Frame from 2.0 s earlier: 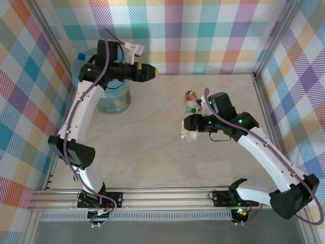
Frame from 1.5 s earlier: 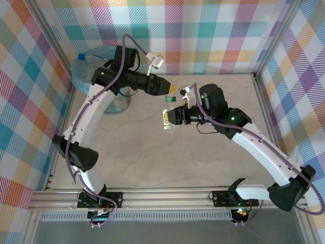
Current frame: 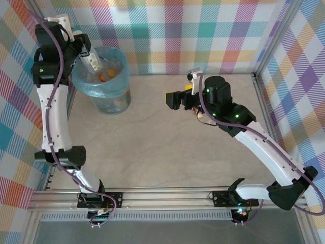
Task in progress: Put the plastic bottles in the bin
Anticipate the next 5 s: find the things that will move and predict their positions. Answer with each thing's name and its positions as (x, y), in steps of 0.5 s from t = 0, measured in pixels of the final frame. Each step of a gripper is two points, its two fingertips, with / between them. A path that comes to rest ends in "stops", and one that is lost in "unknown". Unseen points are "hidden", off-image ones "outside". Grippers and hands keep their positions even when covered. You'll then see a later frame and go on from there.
clear bottle with green neck band: (89, 55) (91, 63) (97, 70) (107, 73) (107, 74) (107, 74) hidden hidden hidden hidden hidden
clear bottle with white cap: (209, 112) (209, 112) (209, 112) (209, 112) (209, 112) (209, 112) (209, 112) (213, 112) (211, 103) (167, 95) (167, 92)
robot's left gripper: (77, 39)/(86, 38) (87, 48)/(94, 49) (95, 52)/(104, 56) (92, 48)/(106, 52) (99, 63)/(112, 66) (102, 55)/(116, 55) (138, 73)/(152, 79) (139, 74)/(153, 80) (139, 68)/(154, 73) (156, 71)/(167, 71) (159, 77)/(168, 77)
robot's right gripper: (167, 94)/(184, 88) (167, 96)/(185, 90) (167, 97)/(185, 91) (168, 98)/(185, 92) (168, 99)/(186, 93) (184, 91)/(203, 91) (201, 105)/(218, 108) (206, 115)/(217, 117) (205, 106)/(214, 108) (169, 105)/(175, 102) (166, 103)/(172, 100)

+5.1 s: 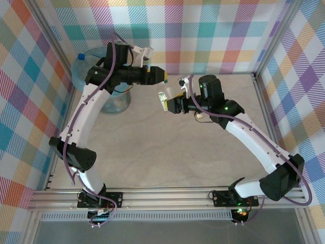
clear bottle with green neck band: hidden hidden hidden hidden (107, 74) (107, 74) (108, 73) (109, 71) (111, 69) (112, 66) (113, 66)
clear bottle with white cap: (167, 91) (165, 89) (148, 75) (121, 73) (94, 70) (95, 75) (98, 76) (100, 75) (102, 74) (107, 71) (108, 70)
bin with blue liner: (103, 80) (103, 80) (103, 80) (103, 80) (103, 80) (103, 80) (103, 79) (104, 78) (104, 77) (106, 75) (107, 74)
clear bottle with blue cap: (93, 63) (93, 63) hidden hidden (93, 63) (93, 63) (94, 61) (95, 60) (96, 58) (97, 56) (97, 55)
robot's left gripper: (160, 77)/(167, 77) (160, 75)/(160, 75) (136, 61)/(140, 60) (64, 41)/(70, 40) (73, 50)/(86, 50) (73, 52)/(88, 52) (83, 64)/(95, 63) (90, 73)/(90, 73) (98, 76)/(98, 76) (101, 71)/(109, 68) (109, 68)/(123, 70)
robot's right gripper: (165, 103)/(171, 99) (163, 101)/(170, 97) (153, 97)/(165, 87) (155, 95)/(169, 87) (156, 97)/(170, 88) (156, 98)/(170, 88) (155, 100)/(169, 90) (152, 102)/(166, 92) (152, 103)/(165, 94) (150, 104)/(163, 94) (150, 106)/(163, 95)

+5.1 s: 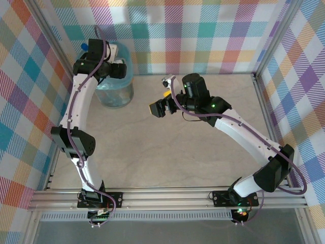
clear bottle with green neck band: (113, 66) (110, 64) (108, 63) (107, 62) (104, 62) (102, 62) (103, 62) (103, 62) (103, 62) (103, 62) hidden
clear bottle with white cap: (108, 70) (105, 69) (103, 68) (100, 68) (95, 67) (90, 66) (90, 66) (90, 66) hidden hidden hidden
brown labelled bottle: hidden hidden hidden hidden hidden hidden hidden (194, 104) (194, 104) (191, 104) (183, 95)
bin with blue liner: (107, 74) (104, 73) (102, 72) (101, 72) (99, 71) stops
clear bottle with blue cap: (96, 55) hidden hidden hidden (95, 48) stops
robot's left gripper: (106, 68)/(121, 70) (97, 64)/(112, 62) (85, 63)/(101, 61) (91, 64)/(107, 62) (78, 69)/(93, 64) (86, 71)/(95, 67) (92, 67)/(103, 60) (78, 63)/(92, 55) (96, 69)/(110, 64) (96, 68)/(110, 64) (110, 66)/(122, 62)
robot's right gripper: (150, 106)/(163, 96) (150, 106)/(164, 96) (150, 107)/(164, 96) (150, 107)/(164, 97) (149, 108)/(163, 97) (148, 108)/(162, 97) (148, 105)/(163, 95) (178, 89)/(195, 89) (186, 100)/(202, 100) (188, 105)/(197, 105) (181, 97)/(189, 97)

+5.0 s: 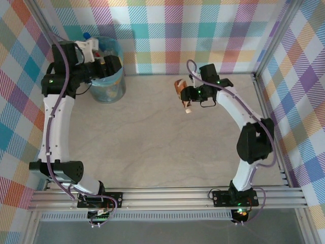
clear bottle with green neck band: hidden hidden hidden hidden (103, 62) (103, 62) (103, 63) (107, 66) (109, 68) stops
clear bottle with white cap: hidden hidden hidden hidden (90, 66) (90, 66) (91, 66) (98, 71) (102, 73) stops
brown labelled bottle: (183, 95) (171, 88) (159, 81) (138, 64) (82, 44) (81, 43) (86, 51) (94, 58) (99, 62) stops
bin with blue liner: (97, 69) (97, 69) (97, 69) (97, 69) (97, 69) (97, 69) (98, 70) (101, 75) (102, 77) stops
clear bottle with blue cap: (94, 47) (94, 47) (94, 47) hidden (94, 47) (94, 47) (94, 48) (95, 53) (95, 56) hidden hidden
robot's left gripper: (110, 66)/(121, 62) (143, 79)/(153, 77) (147, 79)/(154, 78) (126, 53)/(134, 52) (64, 38)/(72, 33) (64, 34)/(72, 30) (75, 45)/(82, 42) (88, 54)/(95, 51) (90, 55)/(98, 52) (90, 58)/(105, 53) (73, 42)/(83, 38)
robot's right gripper: (181, 97)/(189, 97) (158, 97)/(164, 94) (155, 97)/(161, 94) (154, 92)/(167, 87) (156, 90)/(169, 86) (151, 89)/(163, 85) (147, 94)/(160, 90) (140, 98)/(153, 92) (140, 100)/(152, 94) (139, 100)/(152, 95) (138, 102)/(151, 96)

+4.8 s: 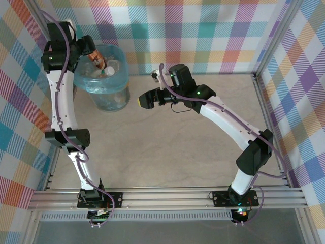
clear bottle with white cap: (103, 72) (103, 72) (101, 74) hidden hidden hidden (105, 73) (107, 73) stops
robot's left gripper: (74, 47)/(88, 42) (87, 49)/(94, 46) (98, 70)/(104, 68) (85, 53)/(94, 50) (102, 72)/(109, 71) (102, 72)/(109, 71) (95, 53)/(104, 51) (106, 65)/(113, 64) (104, 64)/(114, 61) (76, 78)/(94, 73) (91, 125)/(106, 121)
robot's right gripper: (139, 101)/(151, 95) (137, 104)/(149, 98) (136, 106)/(148, 100) (135, 106)/(147, 100) (134, 108)/(146, 102) (135, 110)/(147, 104) (135, 110)/(147, 104) (135, 110)/(147, 104) (135, 111)/(147, 105) (157, 93)/(175, 87) (212, 118)/(230, 117)

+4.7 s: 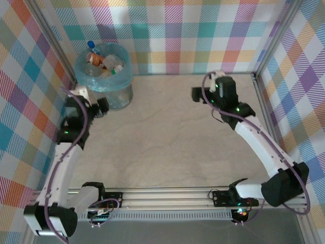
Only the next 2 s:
robot's left gripper: (85, 103)/(102, 99) (92, 122)/(107, 118) (105, 121)/(119, 121) (105, 122)/(122, 121) (102, 121)/(119, 119)
robot's right gripper: (194, 90)/(214, 88) (209, 123)/(227, 121) (215, 121)/(232, 120) (216, 117)/(232, 117) (215, 117)/(232, 117)

